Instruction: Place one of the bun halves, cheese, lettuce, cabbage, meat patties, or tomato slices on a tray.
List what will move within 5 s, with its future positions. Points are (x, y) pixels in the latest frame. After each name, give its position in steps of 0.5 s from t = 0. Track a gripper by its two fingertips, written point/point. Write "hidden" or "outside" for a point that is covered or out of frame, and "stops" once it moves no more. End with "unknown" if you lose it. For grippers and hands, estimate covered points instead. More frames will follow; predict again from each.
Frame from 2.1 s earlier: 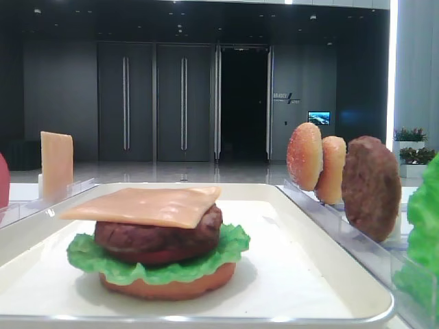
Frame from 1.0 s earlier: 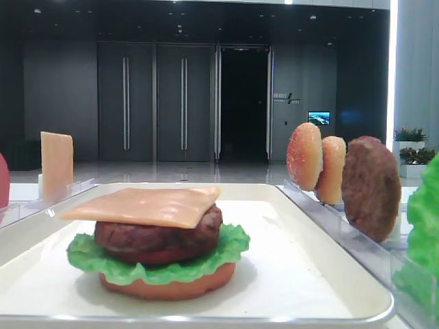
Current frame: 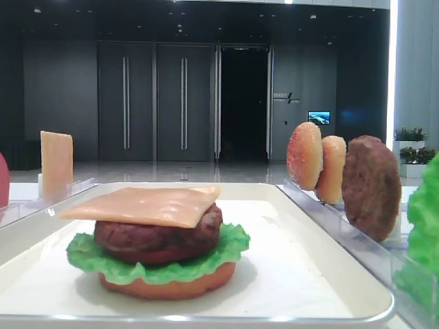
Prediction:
robot's right gripper: outside outside outside outside (381, 80)/(406, 82) (314, 74)/(341, 78) (293, 100)/(319, 105) (287, 117)/(313, 122) (285, 121)/(316, 127) (284, 136)/(315, 142) (284, 139)/(311, 144)

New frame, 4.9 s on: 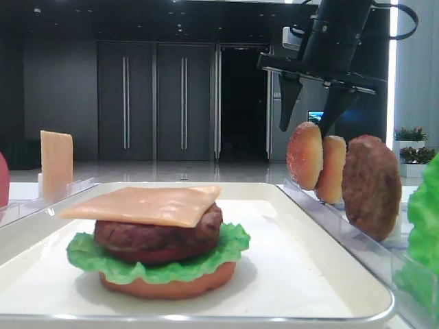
sesame top bun: (305, 156) (305, 156) (305, 157) (306, 143) (309, 133) (305, 82) (270, 52) (220, 37) (185, 68) (155, 111) (138, 124)
robot's right gripper: (283, 138)/(312, 144) (293, 142)/(308, 144) (294, 142)/(308, 144) (295, 126)/(310, 129) (293, 117)/(308, 121) (295, 60)/(310, 65) (260, 10)/(276, 21) outside/(222, 8) (187, 28)/(203, 49) (151, 71)/(168, 92) (140, 88)/(156, 108)

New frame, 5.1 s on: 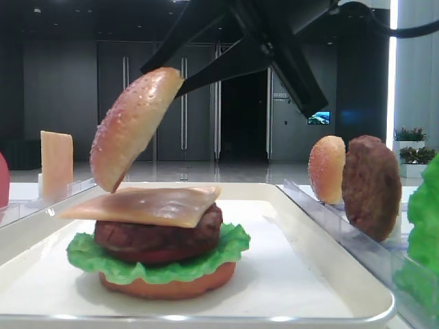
sesame top bun: (134, 127) (125, 127) (122, 127) (120, 132) (115, 145) (113, 145) (111, 145) (114, 146) (118, 148) (132, 156) (144, 165)
robot's right gripper: (135, 86)/(152, 106) (130, 85)/(147, 106) (125, 86)/(141, 107) (125, 86)/(141, 107) (119, 105)/(135, 125) (119, 104)/(134, 125) (113, 98)/(135, 127) (123, 98)/(144, 127) (123, 97)/(148, 131) (125, 100)/(161, 144) (143, 123)/(181, 162)

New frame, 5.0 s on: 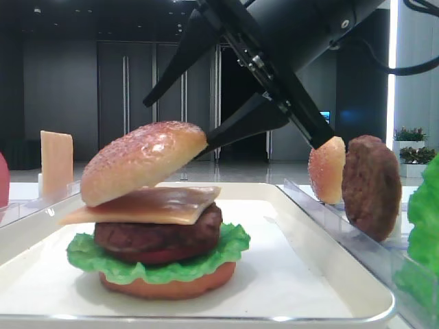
sesame top bun: (143, 163) (153, 182) (154, 186) stops
robot's right gripper: (141, 120)/(179, 160) (176, 140)/(216, 172) (182, 108)/(221, 141) (203, 83)/(242, 110) (302, 91)/(337, 111) (417, 113)/outside outside outside outside outside outside

